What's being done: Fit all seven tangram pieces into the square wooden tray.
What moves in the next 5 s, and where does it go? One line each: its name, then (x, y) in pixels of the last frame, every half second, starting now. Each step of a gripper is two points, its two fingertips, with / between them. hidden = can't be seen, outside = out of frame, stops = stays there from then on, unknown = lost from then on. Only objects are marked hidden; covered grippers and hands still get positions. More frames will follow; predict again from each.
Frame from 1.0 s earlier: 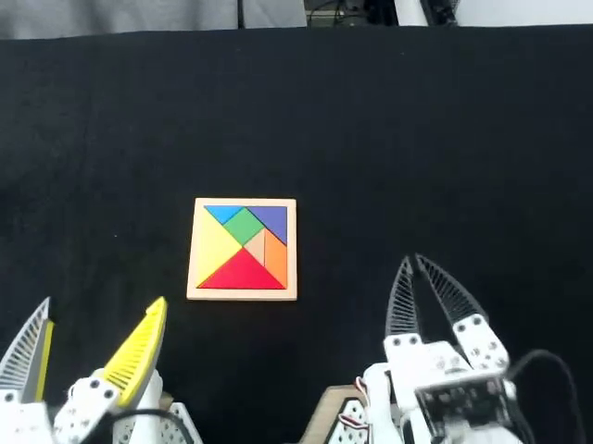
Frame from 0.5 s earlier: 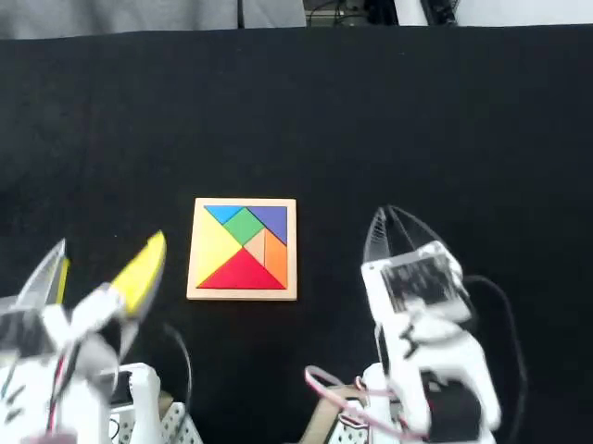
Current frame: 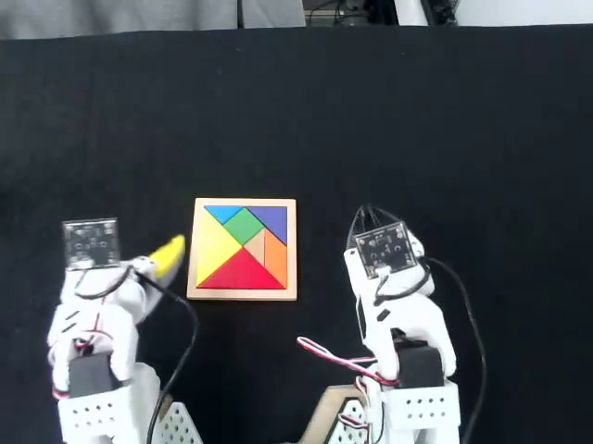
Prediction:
left gripper: (96, 250)/(183, 235) (114, 275)/(175, 264) (126, 291)/(146, 289) (129, 294)/(139, 294) stops
right gripper: (362, 206)/(369, 204) (358, 244)/(364, 242) (368, 280)/(374, 278) (377, 290)/(384, 288) (386, 292)/(393, 291) (392, 294)/(398, 293) stops

